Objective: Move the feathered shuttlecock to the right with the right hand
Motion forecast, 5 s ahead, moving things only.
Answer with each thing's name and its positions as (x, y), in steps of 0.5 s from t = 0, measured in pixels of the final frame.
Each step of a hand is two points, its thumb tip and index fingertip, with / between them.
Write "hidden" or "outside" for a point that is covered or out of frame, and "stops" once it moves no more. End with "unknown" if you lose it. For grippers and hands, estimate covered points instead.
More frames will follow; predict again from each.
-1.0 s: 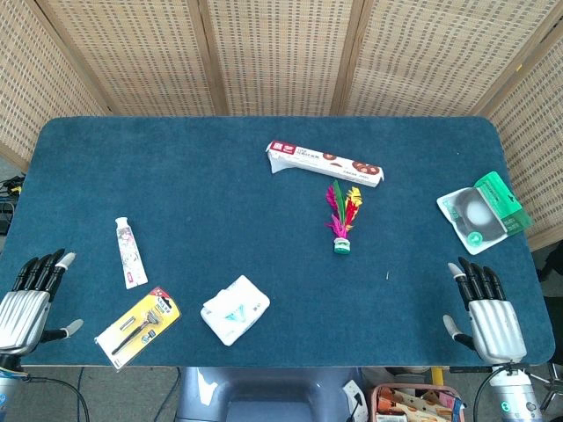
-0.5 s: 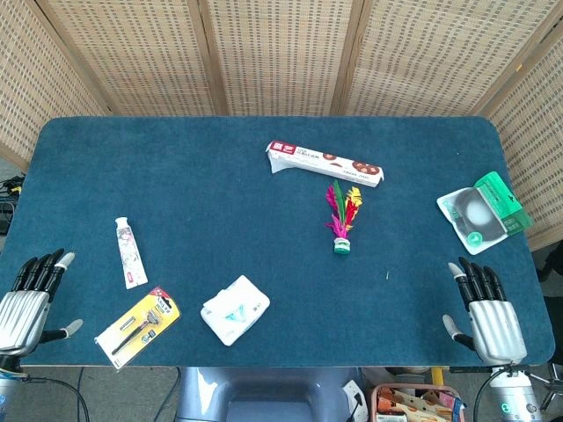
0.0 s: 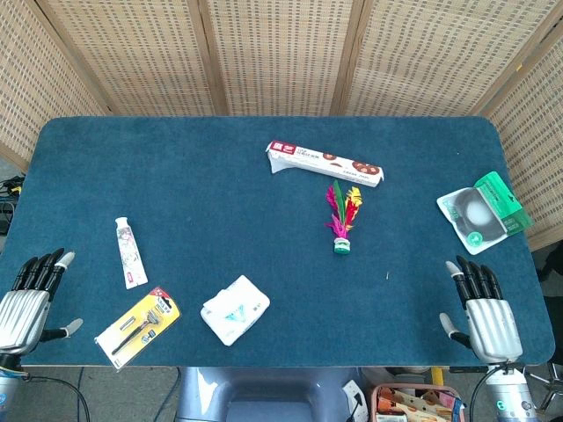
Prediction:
colorful feathered shuttlecock: (343, 217) (343, 217) (343, 217) (343, 217) (343, 217) (343, 217) (346, 216) (356, 217) stops
left robot hand: (82, 321)/(73, 253) (78, 316)/(68, 250) (75, 312)/(63, 247) stops
right robot hand: (442, 314)/(447, 262) (391, 271)/(393, 222) (347, 236)/(351, 195) (324, 221)/(327, 183) (325, 218)/(331, 182) (326, 223)/(335, 187) (338, 220)/(347, 184) (348, 222)/(361, 188) (349, 222)/(361, 193) (350, 222)/(360, 196) (352, 218)/(361, 197)

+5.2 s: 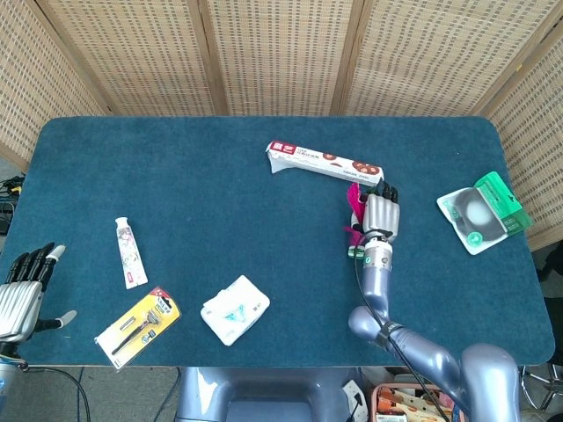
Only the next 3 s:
colorful feathered shuttlecock: (361, 219) (367, 213) (378, 210) (386, 218) (389, 219) stops
right robot hand: (354, 216)/(362, 197) (360, 210)/(369, 192) (374, 210)/(378, 198) (384, 221)/(391, 207) (391, 222)/(397, 204) (402, 221)/(413, 185) (417, 225)/(430, 178)

